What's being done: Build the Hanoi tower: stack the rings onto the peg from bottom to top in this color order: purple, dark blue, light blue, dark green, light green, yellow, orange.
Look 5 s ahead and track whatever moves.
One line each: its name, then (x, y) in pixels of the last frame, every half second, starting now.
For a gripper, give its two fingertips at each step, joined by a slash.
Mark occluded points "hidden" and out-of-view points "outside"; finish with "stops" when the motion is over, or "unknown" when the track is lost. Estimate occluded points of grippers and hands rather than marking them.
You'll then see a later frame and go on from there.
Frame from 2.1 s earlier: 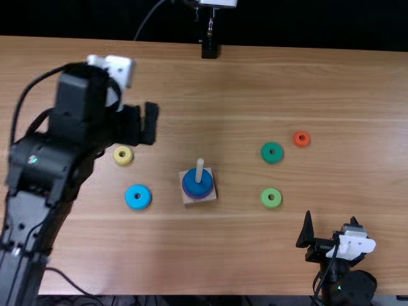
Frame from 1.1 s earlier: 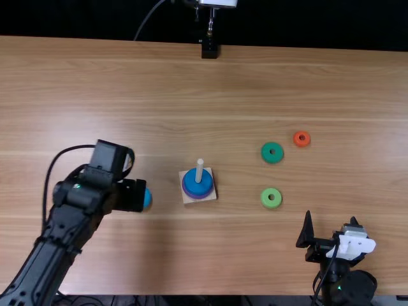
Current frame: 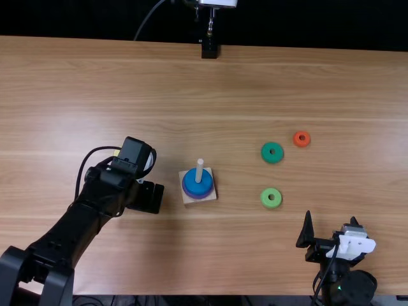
robot's left gripper: (117, 194)/(154, 200) (120, 192)/(156, 198) (120, 193)/(156, 199) (128, 196)/(152, 200) (128, 198)/(153, 203) (119, 175)/(148, 179) (139, 151)/(169, 157) (164, 151)/(193, 159) (181, 152)/(210, 161) (186, 156)/(214, 164) (188, 158)/(216, 167)

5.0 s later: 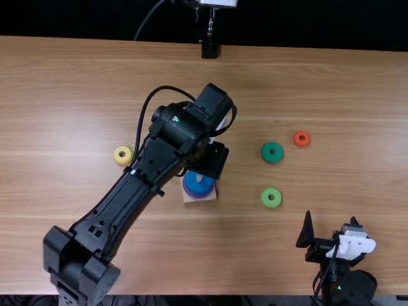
robot's left gripper: (188, 158)/(216, 167) (190, 160)/(220, 170) (189, 162)/(226, 174) (169, 116)/(211, 123) (80, 117)/(125, 116) (63, 191)/(105, 187) (68, 206)/(107, 205) (66, 207)/(107, 208) (63, 208)/(107, 212) (64, 213)/(107, 216) (64, 213)/(107, 216)

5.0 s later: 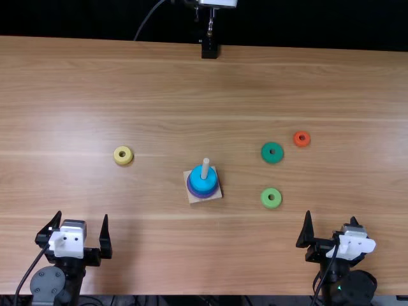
robot's right gripper: (308, 212)/(351, 217) (308, 212)/(351, 217) (313, 215)/(355, 222) (348, 189)/(400, 199) (330, 142)/(382, 144) (281, 130)/(324, 133) (267, 143)/(304, 150) (260, 146)/(296, 150) (254, 153)/(289, 155) (252, 144)/(286, 147) (252, 146)/(286, 148)

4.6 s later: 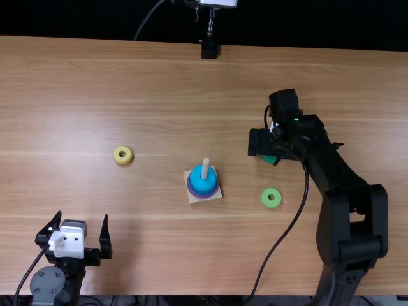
dark green ring: (272, 152) (272, 152) (271, 152) (267, 153) (263, 150) (247, 150) hidden hidden hidden hidden hidden
robot's right gripper: (252, 145)/(286, 147) (253, 146)/(285, 148) (258, 146)/(280, 148) (256, 146)/(277, 147) (248, 146)/(272, 143) (228, 147)/(254, 140) (208, 153)/(234, 144) (197, 159)/(222, 148) (195, 160)/(220, 148) stops

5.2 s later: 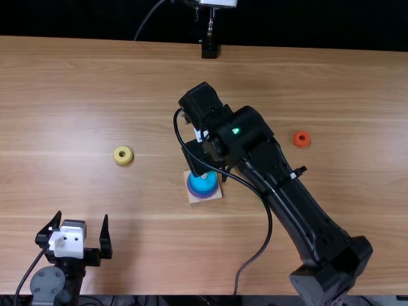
robot's right gripper: (192, 160)/(216, 149) (187, 155)/(212, 144) (187, 157)/(211, 146) (186, 155)/(210, 144) (182, 142)/(207, 131) (195, 158)/(220, 147) (228, 162)/(253, 154) (260, 151)/(284, 147) (255, 141)/(276, 137) (253, 145)/(274, 141) (253, 154)/(277, 150)

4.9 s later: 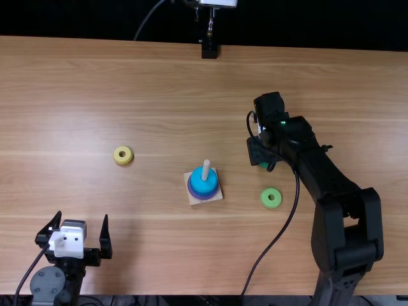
dark green ring: (266, 158) (266, 159) (266, 159) (266, 159) (266, 159) (266, 159) (265, 160) (260, 160) (256, 161) hidden hidden
robot's right gripper: (254, 152)/(276, 148) (251, 153)/(281, 147) (249, 155)/(282, 148) (248, 155)/(283, 149) (248, 157)/(283, 151) (248, 158)/(283, 151) (249, 160)/(281, 154) (253, 160)/(275, 156) (249, 160)/(272, 154) (229, 153)/(254, 143) (202, 150)/(227, 138)

